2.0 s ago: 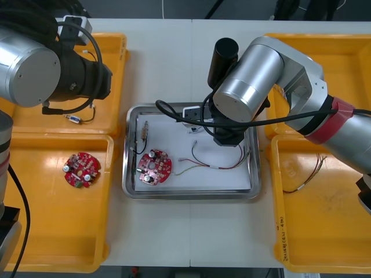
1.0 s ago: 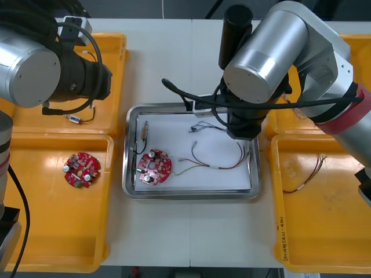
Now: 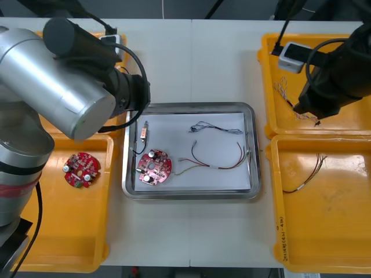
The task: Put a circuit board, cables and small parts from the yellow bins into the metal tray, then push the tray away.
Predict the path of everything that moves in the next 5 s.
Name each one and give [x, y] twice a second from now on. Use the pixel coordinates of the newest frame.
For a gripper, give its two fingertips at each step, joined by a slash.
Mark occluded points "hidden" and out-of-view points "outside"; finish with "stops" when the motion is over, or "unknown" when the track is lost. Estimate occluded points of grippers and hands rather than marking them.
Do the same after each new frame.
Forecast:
left gripper: [143, 98]/[144, 103] [153, 110]/[155, 115] [163, 122]/[166, 127] [163, 122]/[166, 129] [162, 122]/[166, 131] [162, 113]/[165, 124] [121, 97]/[123, 108] [79, 103]/[79, 111] [47, 128]/[47, 137] [26, 145]/[26, 154] [23, 148]/[22, 157]
right gripper: [297, 104]/[293, 111] outside outside outside outside [365, 155]/[365, 164] [364, 154]/[365, 163] [345, 154]/[347, 164] [298, 160]/[302, 168] [256, 167]/[260, 176] [228, 172]/[230, 183]

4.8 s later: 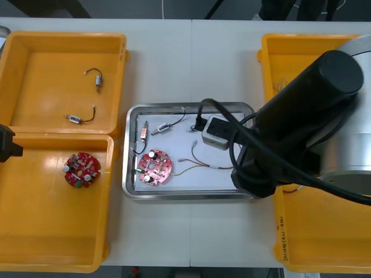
metal tray: [191, 151] [191, 151] [191, 151] [191, 151] [191, 151] [191, 151] [191, 151] [190, 147] [189, 140] [187, 130] [188, 113]
round red circuit board: [155, 167] [155, 167] [155, 167] [155, 167] [155, 167] [155, 167] [155, 167] [154, 165] [152, 157] [152, 146] [153, 127]
red, black and yellow cable: [212, 162] [212, 162] [212, 162] [212, 162] [212, 162] [212, 162] [212, 162] [211, 158] [209, 150] [208, 140] [208, 124]
black and white twisted cable: [214, 127] hidden hidden [214, 127] [214, 127] [214, 127] [214, 127] [213, 125] [211, 118] [209, 109] [212, 92]
small silver motor with wire: [143, 137] [143, 137] [143, 137] [143, 137] [143, 137] [143, 137] [143, 137] [142, 136] [140, 129] [139, 119] [143, 102]
small silver motor with wire: [167, 125] [167, 125] [167, 125] [167, 125] [167, 125] [167, 125] [167, 125] [166, 123] [164, 116] [163, 107] [167, 91]
right gripper: [236, 172]/[238, 183] [216, 173]/[217, 184] [201, 178]/[201, 189] [195, 185]/[195, 197] [194, 187]/[194, 199] [194, 190]/[194, 200] [193, 193]/[193, 199] [193, 191]/[193, 196] [191, 182]/[191, 186] [189, 170]/[189, 175] [188, 152]/[188, 156]

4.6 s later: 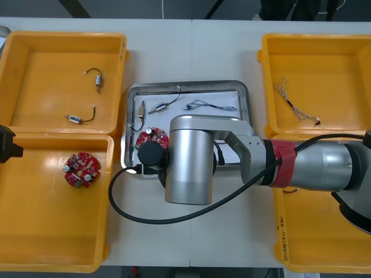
metal tray: [187, 126] [189, 108] [188, 90] [187, 75] [187, 66] [189, 59] stops
round red circuit board: [152, 142] [153, 122] [154, 104] [152, 89] [153, 80] [156, 74] stops
red, black and yellow cable: [208, 137] [208, 119] [207, 101] [204, 86] [204, 77] [206, 70] stops
black and white twisted cable: [209, 106] [212, 87] [211, 73] [210, 61] [209, 53] [211, 46] [211, 45] hidden hidden hidden [211, 45]
small silver motor with wire: [140, 116] [144, 96] [145, 79] [143, 64] [144, 55] [147, 49] stops
small silver motor with wire: [164, 104] [168, 86] [169, 69] [167, 56] [167, 48] [169, 41] stops
right gripper: [189, 166]/[189, 170] [188, 147]/[188, 151] [188, 126]/[188, 131] [186, 110]/[186, 115] [186, 99]/[186, 103] [189, 92]/[189, 97] [190, 89]/[190, 99] [190, 91]/[189, 102] [197, 96]/[195, 107] [223, 105]/[221, 115] [266, 109]/[263, 117]

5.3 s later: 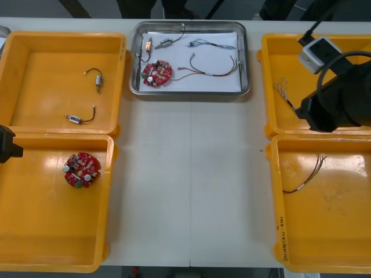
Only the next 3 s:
right gripper: [299, 107]/[296, 114] [337, 135]/[338, 144] [359, 159]/[362, 169] [355, 166]/[356, 175] [354, 162]/[355, 170] stops

